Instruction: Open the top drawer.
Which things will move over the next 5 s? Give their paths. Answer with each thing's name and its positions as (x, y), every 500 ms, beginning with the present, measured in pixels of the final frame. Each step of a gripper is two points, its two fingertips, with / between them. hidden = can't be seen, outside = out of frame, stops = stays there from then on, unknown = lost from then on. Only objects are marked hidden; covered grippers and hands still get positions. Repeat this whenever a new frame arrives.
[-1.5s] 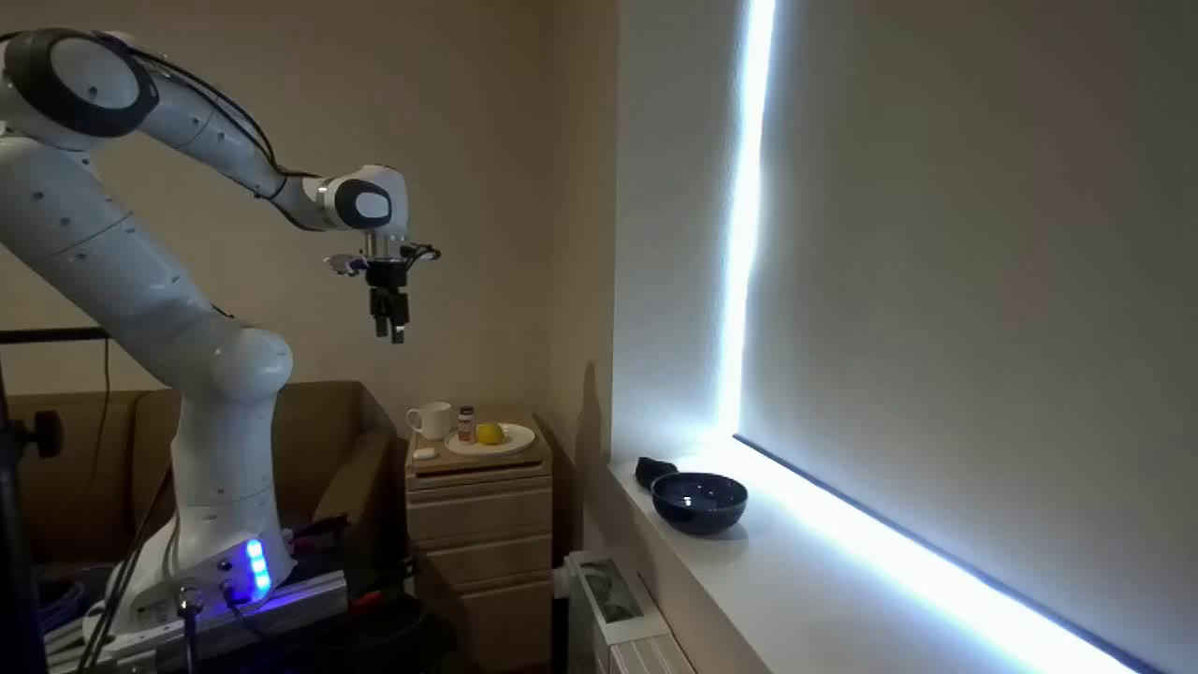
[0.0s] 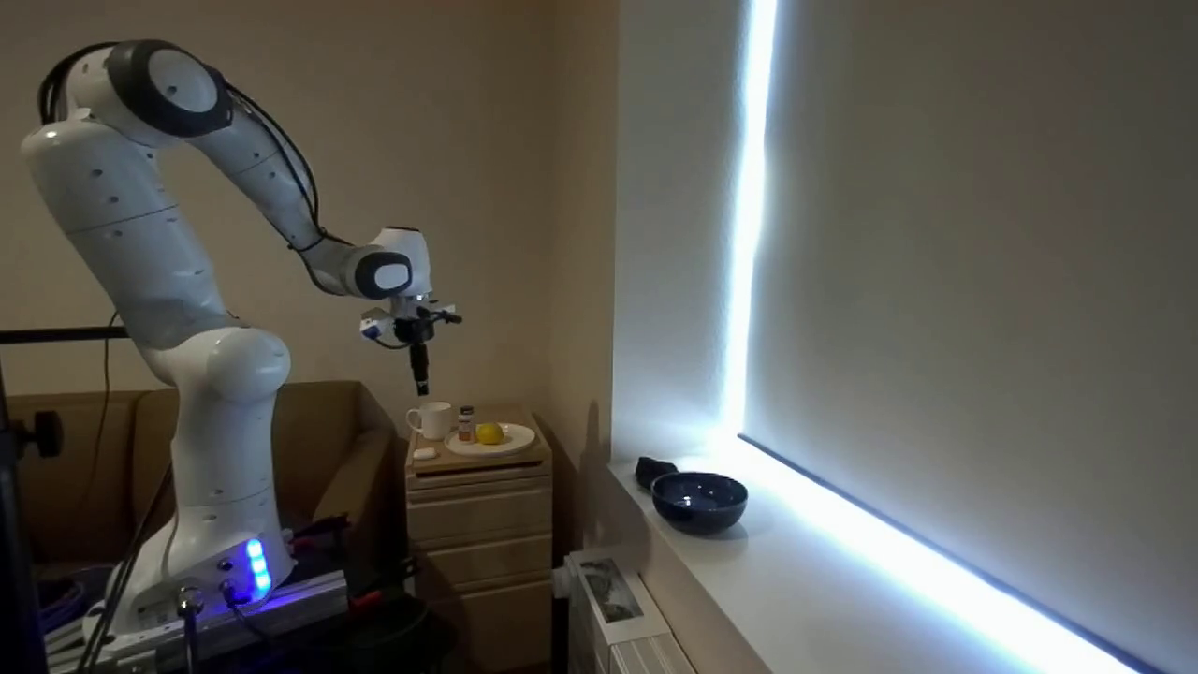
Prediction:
gripper: (426, 393)/(423, 378) (429, 424)/(424, 411) (430, 455)/(427, 439) (430, 461)/(429, 444) (439, 478)/(438, 461) (440, 482)/(439, 464) (441, 490)/(440, 471) stops

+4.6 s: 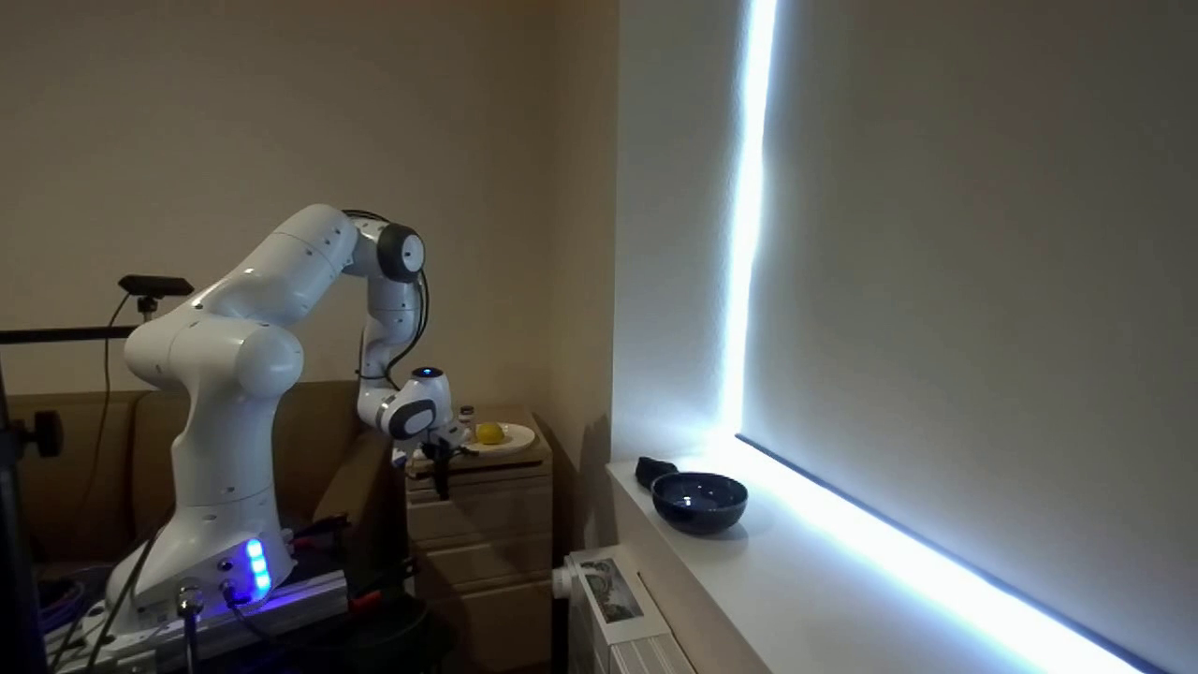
gripper: (446, 497)/(446, 476) (444, 495)/(444, 474) (442, 496)/(443, 474) (446, 498)/(446, 476) (444, 500)/(447, 479) (441, 511)/(447, 491) (438, 515)/(447, 496) (446, 506)/(453, 485) (445, 504)/(450, 483) (442, 515)/(450, 494) (444, 527)/(454, 508)

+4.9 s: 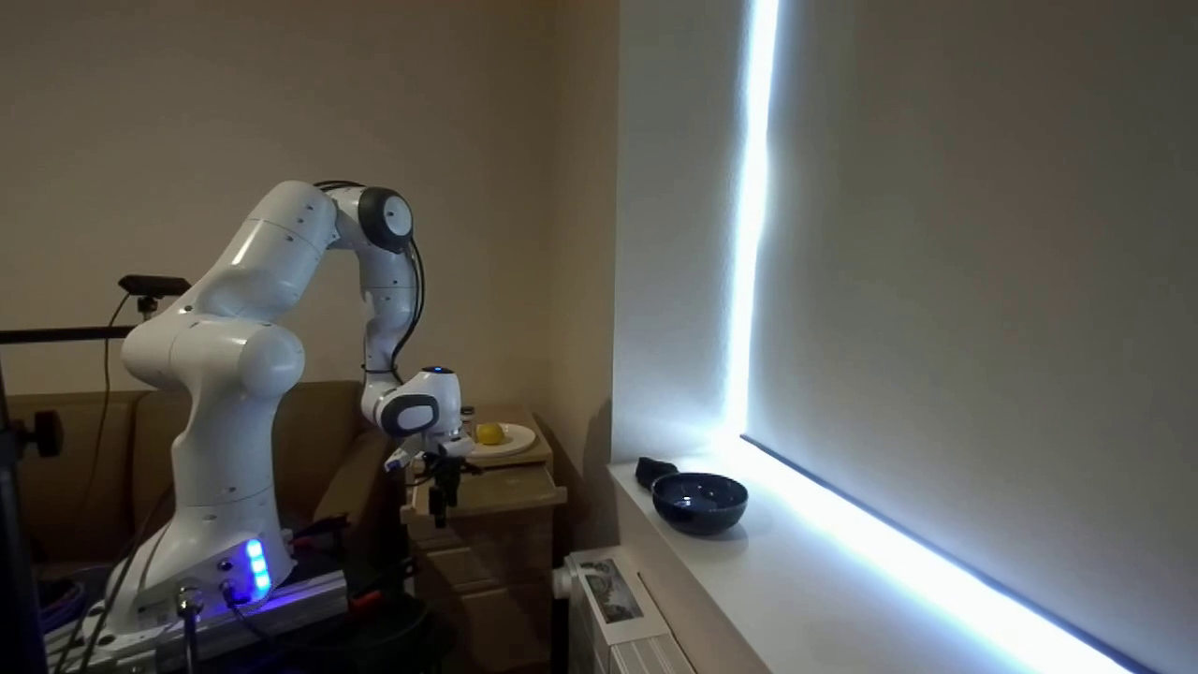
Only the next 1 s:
gripper: (443, 524)/(453, 505) (448, 548)/(465, 531) (458, 504)/(479, 485)

